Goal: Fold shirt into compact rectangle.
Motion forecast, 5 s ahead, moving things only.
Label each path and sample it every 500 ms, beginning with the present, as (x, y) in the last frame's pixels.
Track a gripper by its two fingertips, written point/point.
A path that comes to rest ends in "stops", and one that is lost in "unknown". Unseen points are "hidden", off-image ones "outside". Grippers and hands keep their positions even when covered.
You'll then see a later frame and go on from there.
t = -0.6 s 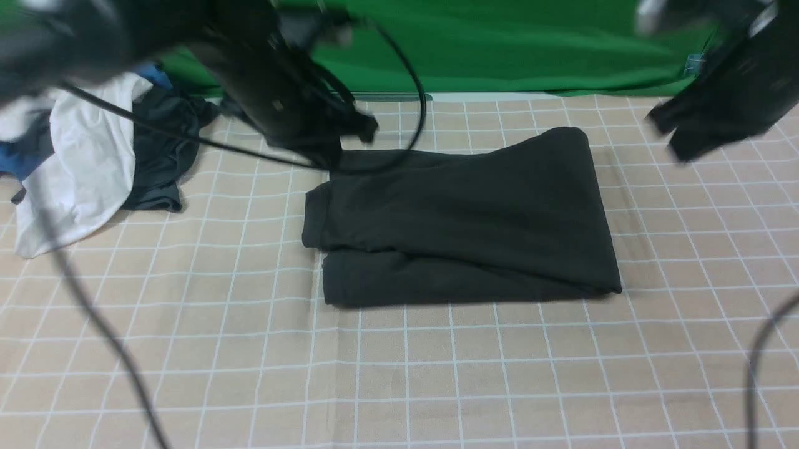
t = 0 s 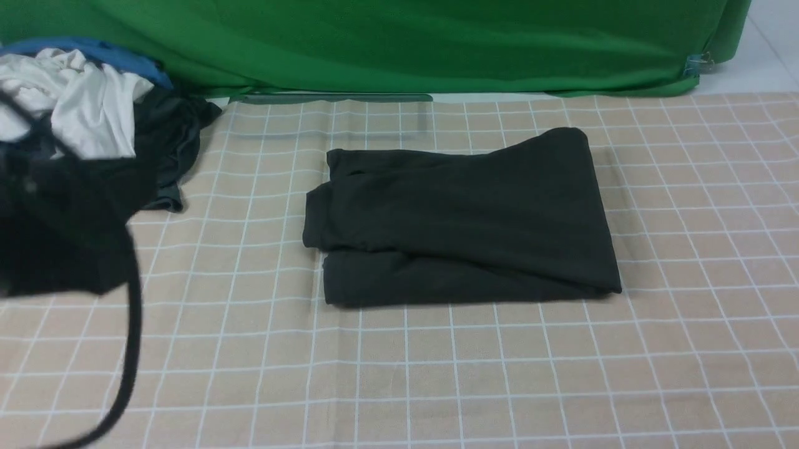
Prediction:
robot's left gripper: (146, 186)/(149, 187) (92, 262)/(95, 262) (91, 263)/(93, 264) (15, 313)/(18, 314) (46, 386)/(49, 386) stops

